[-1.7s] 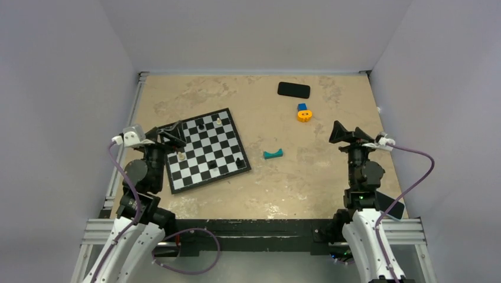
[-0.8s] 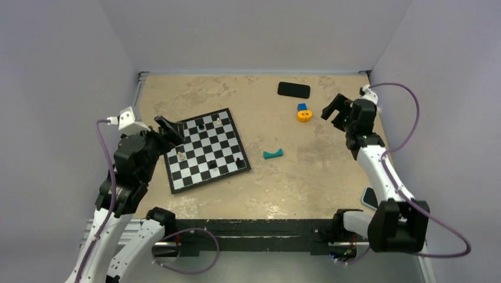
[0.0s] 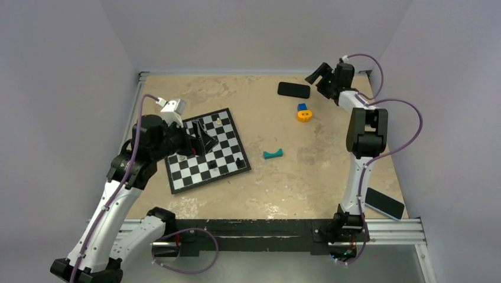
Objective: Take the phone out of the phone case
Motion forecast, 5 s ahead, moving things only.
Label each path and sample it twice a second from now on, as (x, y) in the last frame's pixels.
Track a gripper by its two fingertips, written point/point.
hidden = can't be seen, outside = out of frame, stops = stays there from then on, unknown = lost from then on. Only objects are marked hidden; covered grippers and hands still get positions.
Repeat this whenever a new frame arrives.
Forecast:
black smartphone: (294, 90) (292, 89) (289, 89) (282, 89) (281, 89) (278, 90) (277, 90) (275, 97) stops
black phone case: (294, 90) (292, 89) (289, 89) (282, 89) (281, 89) (278, 90) (277, 90) (275, 97) stops
robot's left gripper: (197, 139)/(217, 141) (200, 101)/(219, 101) (184, 99)/(208, 100) (178, 100)/(203, 102) (186, 101)/(210, 104) (191, 103)/(214, 105) (201, 105)/(222, 107) (234, 110)/(246, 106) (247, 105)/(261, 100) (259, 100)/(264, 97) (262, 101)/(264, 98)
robot's right gripper: (306, 79)/(318, 89) (302, 86)/(312, 95) (290, 90)/(300, 98) (272, 92)/(287, 96) (279, 86)/(296, 91) (278, 91)/(290, 94) (278, 101)/(280, 101) (279, 109)/(279, 110) (276, 109)/(289, 112) (277, 101)/(287, 106) (276, 102)/(284, 107)

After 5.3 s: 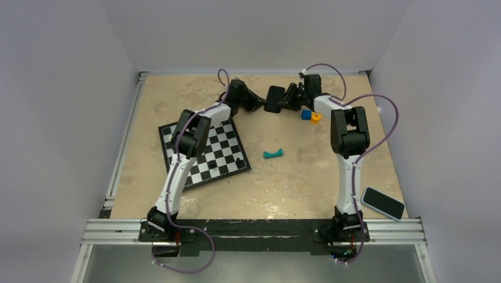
black smartphone: (274, 99) (271, 110) (272, 117) (272, 117) (270, 117) (274, 125) (275, 117) (258, 130) (246, 134) (243, 133) (249, 136)
black phone case: (274, 99) (271, 110) (272, 117) (272, 117) (270, 117) (274, 125) (275, 117) (258, 130) (246, 134) (243, 133) (249, 136)
robot's left gripper: (265, 104)/(266, 102) (263, 124)/(265, 123) (243, 121)/(257, 112) (208, 104)/(230, 103) (207, 112)/(229, 112) (213, 114)/(234, 114) (228, 120)/(244, 117) (237, 123)/(247, 120) (240, 125)/(244, 123) (242, 125)/(244, 125) (252, 125)/(253, 125)
robot's right gripper: (277, 104)/(281, 106) (276, 122)/(283, 125) (275, 123)/(292, 125) (261, 117)/(280, 117) (263, 119)/(277, 118) (267, 126)/(282, 124) (269, 117)/(284, 118) (249, 133)/(261, 133) (236, 134)/(248, 132) (234, 144)/(251, 137) (257, 165)/(260, 159)

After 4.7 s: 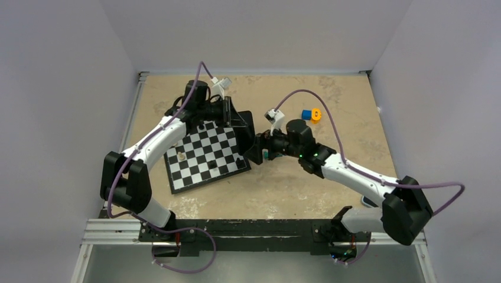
black smartphone: (246, 134) (252, 137) (254, 139) (255, 138) (254, 140) (250, 135) (243, 125) (241, 117) (246, 114) stops
black phone case: (246, 134) (252, 137) (254, 139) (255, 138) (254, 140) (250, 135) (243, 125) (241, 117) (246, 114) stops
robot's left gripper: (245, 125)/(247, 125) (255, 128)/(256, 129) (257, 130)/(257, 130) (258, 129)/(259, 130) (260, 130)/(260, 131) (257, 125)/(257, 124) (244, 107)/(244, 106) (236, 107)/(236, 106) (246, 101)/(245, 100) (248, 100)/(248, 99) (243, 108)/(242, 106)
robot's right gripper: (245, 154)/(258, 145) (258, 170)/(259, 164) (262, 165)/(262, 159) (262, 163)/(261, 159) (261, 165)/(261, 164) (255, 161)/(255, 160) (255, 140)/(255, 140) (253, 153)/(258, 143) (250, 144)/(253, 139) (244, 136)/(247, 134) (242, 143)/(243, 141)

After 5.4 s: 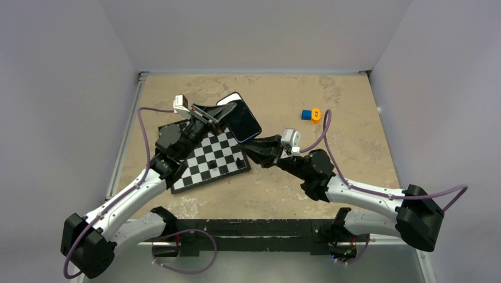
black smartphone: (240, 117) (245, 127) (244, 132) (245, 135) (243, 135) (241, 135) (238, 143) (230, 137) (227, 131) (228, 130) (230, 136)
black phone case: (240, 117) (245, 127) (244, 132) (245, 135) (243, 135) (241, 135) (238, 143) (230, 137) (227, 131) (228, 130) (230, 136)
robot's left gripper: (238, 107)/(237, 105) (245, 111)/(245, 110) (246, 115)/(246, 114) (248, 119)/(248, 119) (247, 121)/(248, 121) (247, 119)/(247, 118) (249, 126)/(248, 125) (225, 119)/(225, 119) (233, 115)/(234, 115) (234, 114)/(235, 114) (242, 124)/(241, 123)
robot's right gripper: (239, 141)/(240, 138) (243, 161)/(247, 149) (256, 171)/(257, 154) (253, 168)/(251, 159) (252, 165)/(251, 162) (247, 163)/(246, 158) (236, 135)/(236, 135) (248, 166)/(247, 156) (239, 164)/(236, 158) (234, 161)/(234, 160) (226, 140)/(226, 140)

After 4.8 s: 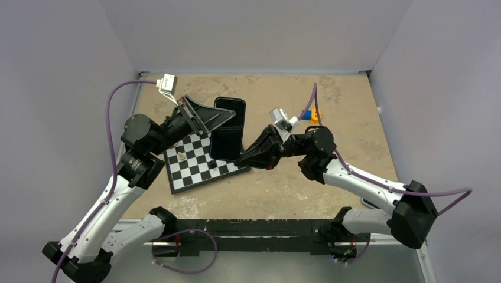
black smartphone: (228, 129) (231, 141) (227, 136) (228, 135) (223, 135) (225, 133) (227, 133) (227, 132) (229, 134) (234, 133) (241, 129)
black phone case: (228, 129) (231, 141) (227, 136) (228, 135) (223, 135) (225, 133) (227, 133) (227, 132) (229, 133) (234, 133) (241, 129)
robot's left gripper: (235, 113)/(235, 113) (238, 125)/(238, 124) (235, 119)/(236, 119) (236, 118)/(236, 118) (233, 119)/(233, 119) (233, 113)/(234, 112) (233, 115)/(234, 115) (233, 114)/(234, 114) (237, 117)/(238, 116) (238, 123)/(239, 123) (235, 145)/(240, 155)
robot's right gripper: (233, 159)/(233, 159) (231, 147)/(231, 140) (236, 172)/(232, 161) (229, 168)/(229, 167) (218, 163)/(218, 161) (230, 163)/(230, 153) (243, 164)/(241, 158) (238, 163)/(236, 158) (234, 162)/(232, 158) (231, 158)/(231, 158) (240, 156)/(240, 156)

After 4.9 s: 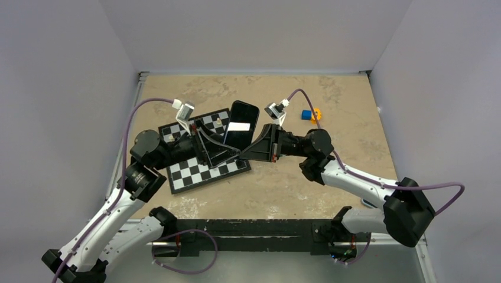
black smartphone: (240, 129) (243, 131) (245, 131) (245, 131) (244, 132) (243, 132) (244, 131) (242, 134) (249, 135) (315, 113) hidden
black phone case: (240, 129) (243, 131) (245, 131) (245, 131) (244, 132) (243, 132) (243, 131) (241, 133) (211, 119) (227, 140) (238, 155)
robot's left gripper: (236, 142)/(240, 150) (233, 149)/(237, 162) (233, 148)/(238, 162) (233, 147)/(239, 162) (234, 147)/(238, 162) (233, 146)/(238, 163) (234, 148)/(238, 159) (234, 139)/(237, 143) (208, 124)/(210, 123) (224, 144)/(226, 144) (236, 165)/(237, 165)
robot's right gripper: (238, 155)/(238, 155) (243, 158)/(242, 158) (243, 158)/(243, 158) (244, 158)/(243, 158) (244, 158)/(243, 158) (244, 158)/(244, 158) (244, 158)/(243, 158) (240, 160)/(240, 160) (244, 162)/(244, 161) (297, 126)/(298, 127) (334, 106)/(334, 106)

